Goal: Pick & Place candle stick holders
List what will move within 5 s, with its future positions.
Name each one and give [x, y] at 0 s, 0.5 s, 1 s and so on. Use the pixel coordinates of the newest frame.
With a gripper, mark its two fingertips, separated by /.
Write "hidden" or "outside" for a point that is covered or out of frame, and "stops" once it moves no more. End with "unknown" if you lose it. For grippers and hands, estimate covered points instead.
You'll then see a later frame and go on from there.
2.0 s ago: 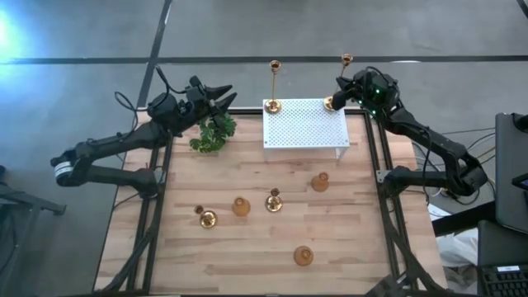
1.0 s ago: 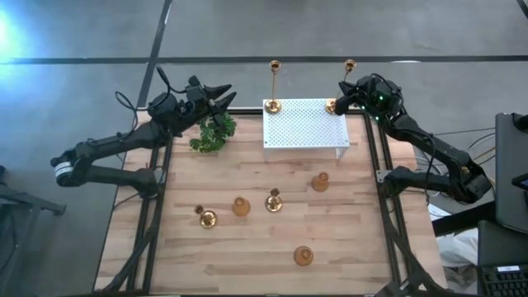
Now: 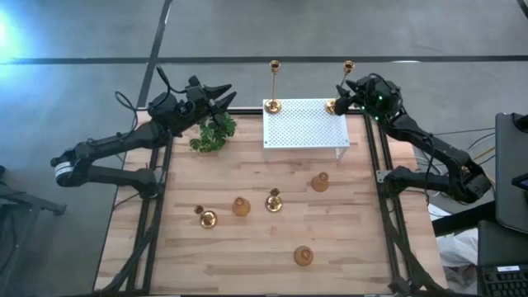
robot's right gripper: [337, 85]/[345, 81] [352, 100]/[362, 95] [370, 118]/[373, 114] [339, 126]/[339, 124] [319, 156]/[319, 156] [302, 185]/[302, 185] [293, 200]/[294, 199] [284, 203]/[287, 196] [274, 201]/[276, 194] [267, 199]/[268, 196] [269, 197]/[270, 197]

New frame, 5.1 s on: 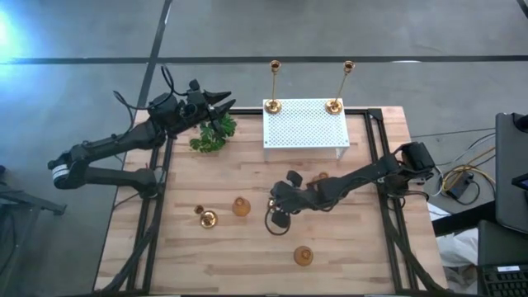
short brass candlestick holder: [276, 200] [285, 195] [303, 176] [315, 156] [322, 133] [318, 116] [317, 106] hidden hidden hidden hidden
robot's right gripper: [270, 197]/[270, 197] [278, 191]/[279, 190] [299, 170]/[299, 169] [318, 146]/[318, 145] [321, 125]/[322, 125] [316, 105]/[316, 105] [309, 97]/[309, 97] [310, 97]/[311, 97] [310, 99]/[311, 98] stops

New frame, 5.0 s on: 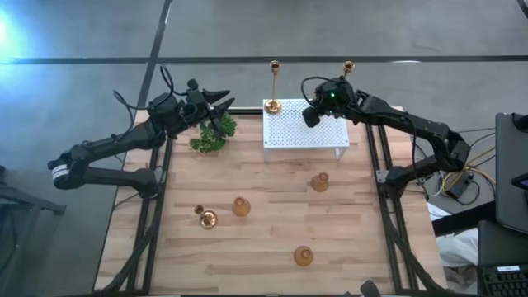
short brass candlestick holder: [206, 217] [206, 217] [206, 217] [206, 217] [206, 217] [206, 217] [206, 217] [207, 217] [209, 217] [213, 218] [218, 219]
robot's left gripper: [230, 91]/[234, 97] [230, 91]/[234, 98] [230, 91]/[234, 97] [219, 99]/[223, 105] [200, 126]/[203, 131] [190, 166]/[192, 170] [185, 196]/[186, 200] [197, 217]/[197, 221] [206, 212]/[206, 217] [210, 213]/[209, 218] [214, 213]/[214, 213]
robot's right gripper: [311, 102]/[312, 101] [310, 104]/[316, 100] [314, 107]/[322, 101] [325, 129]/[331, 124] [341, 144]/[345, 141] [343, 151]/[346, 148] [341, 151]/[343, 149] stops

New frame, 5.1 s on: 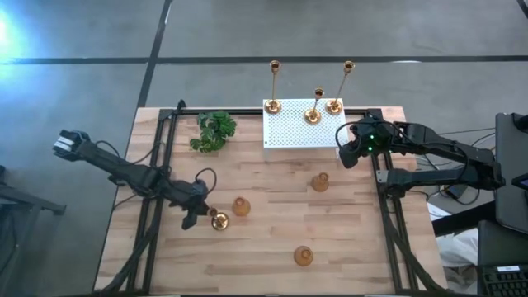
short brass candlestick holder: [219, 219] [219, 219] [219, 219] [219, 219] [218, 221] [225, 211] [236, 192] [251, 168] [267, 143] [282, 123] [289, 111]
amber glass candle holder: [241, 206] [241, 206] [241, 206] [241, 206] [241, 206] [242, 203] [245, 196] [246, 193] [247, 190] stops
robot's left gripper: [212, 215]/[212, 215] [212, 215]/[211, 221] [216, 212]/[214, 221] [220, 213]/[218, 223] [223, 219]/[223, 220] [227, 213]/[227, 214] [241, 186]/[241, 187] [248, 167]/[248, 168] [270, 144]/[270, 145] [288, 115]/[288, 116] [293, 105]/[293, 106]
robot's right gripper: [340, 149]/[342, 148] [340, 149]/[341, 148] [340, 149]/[341, 148] [339, 147]/[340, 146] [339, 147]/[340, 146] [339, 146]/[341, 145] [339, 146]/[341, 145] [345, 139]/[346, 138] [359, 122]/[361, 121] [365, 120]/[367, 119] [366, 119]/[369, 118]

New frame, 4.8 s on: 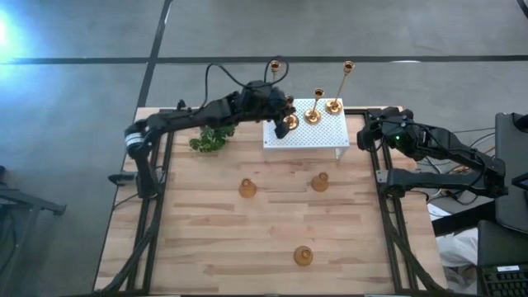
robot's right gripper: [366, 119]/[368, 118] [367, 118]/[369, 117] [367, 119]/[369, 117] [367, 119]/[369, 117] [371, 116]/[373, 115] [381, 115]/[384, 113] stops

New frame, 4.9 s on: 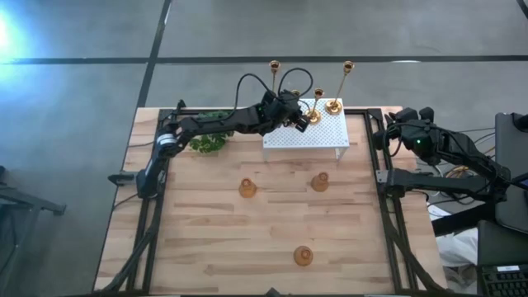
robot's left gripper: [292, 101]/[298, 106] [285, 103]/[293, 109] [279, 113]/[286, 120] [267, 131]/[272, 140] [233, 136]/[237, 145] [228, 145]/[232, 153] [226, 153]/[229, 162] [226, 180]/[225, 190] stops
robot's right gripper: [384, 115]/[386, 114] [384, 115]/[386, 114] [378, 120]/[380, 119] [366, 132]/[366, 132] [350, 157]/[350, 157] [341, 177]/[341, 177] [333, 178]/[334, 178] [326, 177]/[333, 176] [324, 178]/[331, 177] stops

